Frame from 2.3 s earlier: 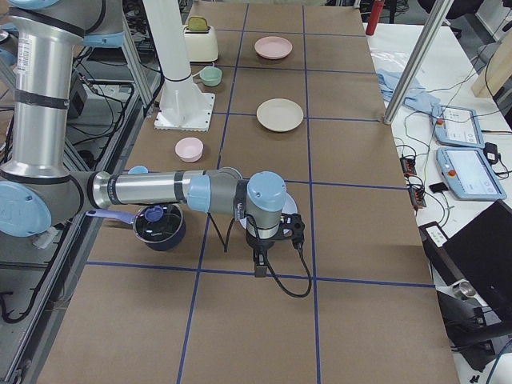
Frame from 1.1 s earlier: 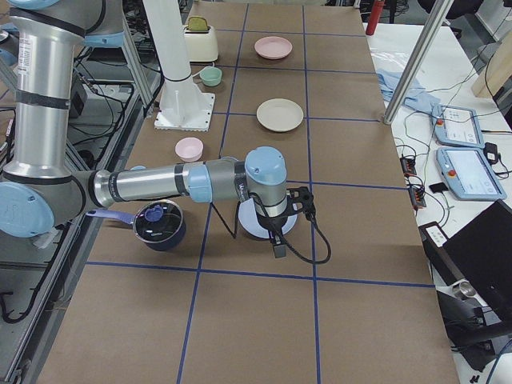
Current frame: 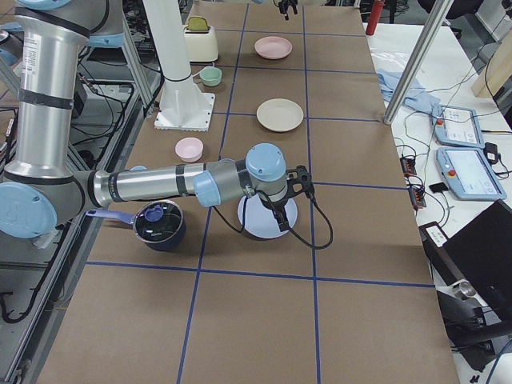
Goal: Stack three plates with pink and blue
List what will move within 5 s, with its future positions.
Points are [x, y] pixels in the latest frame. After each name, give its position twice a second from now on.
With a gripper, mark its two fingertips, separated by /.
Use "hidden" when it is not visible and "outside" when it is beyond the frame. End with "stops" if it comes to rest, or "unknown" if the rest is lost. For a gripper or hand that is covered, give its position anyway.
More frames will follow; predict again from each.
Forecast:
pink plate: [274, 47] [274, 47] [272, 48] [270, 50] [268, 51] [272, 48] [277, 47] [281, 59] [282, 83] [283, 108] [282, 111]
right gripper: [287, 20]/[296, 14] [281, 32]/[288, 26] [279, 36]/[285, 31] [279, 39]/[283, 35] [278, 42]/[281, 39] [282, 39]/[284, 37] [287, 38]/[289, 36] [288, 49]/[291, 48] [287, 72]/[289, 70] [286, 95]/[288, 93] [284, 93]/[287, 89]

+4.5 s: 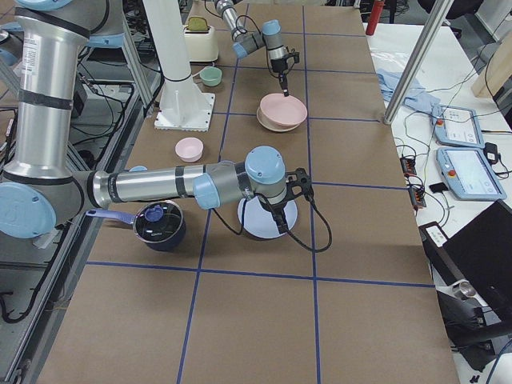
blue plate: [268, 213] [268, 213] [268, 213] [268, 213] [268, 213] [268, 213] [268, 213] [263, 207] [275, 170] [289, 130] [290, 113]
left gripper: [284, 233]/[282, 225] [283, 234]/[282, 226] [282, 235]/[281, 227] [280, 237]/[278, 229] [269, 242]/[269, 233] [261, 246]/[262, 236] [258, 248]/[260, 238] [256, 239]/[259, 233] [267, 199]/[269, 194] [279, 157]/[281, 152] [279, 135]/[281, 131]
right gripper: [286, 97]/[288, 94] [284, 93]/[287, 89] [282, 88]/[287, 84] [281, 82]/[287, 76] [284, 64]/[292, 58] [286, 54]/[294, 49] stops

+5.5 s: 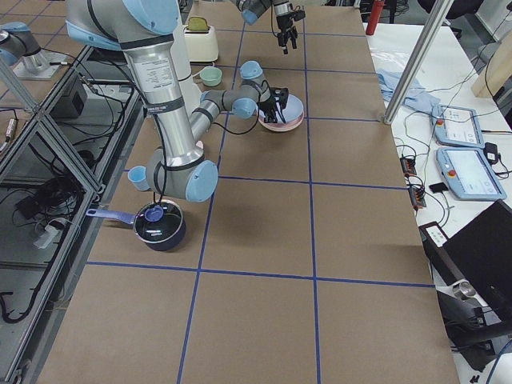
left gripper: [271, 123]/[274, 120] [283, 131]/[284, 127] [294, 139]/[294, 134] [306, 147]/[304, 142] [296, 188]/[294, 181] [283, 234]/[282, 226] [272, 267]/[272, 257] [264, 272]/[264, 262] [256, 277]/[257, 268] stops
right gripper: [286, 54]/[294, 48] [289, 45]/[298, 39] [292, 37]/[302, 30] [296, 29]/[306, 21] outside outside outside outside outside outside outside

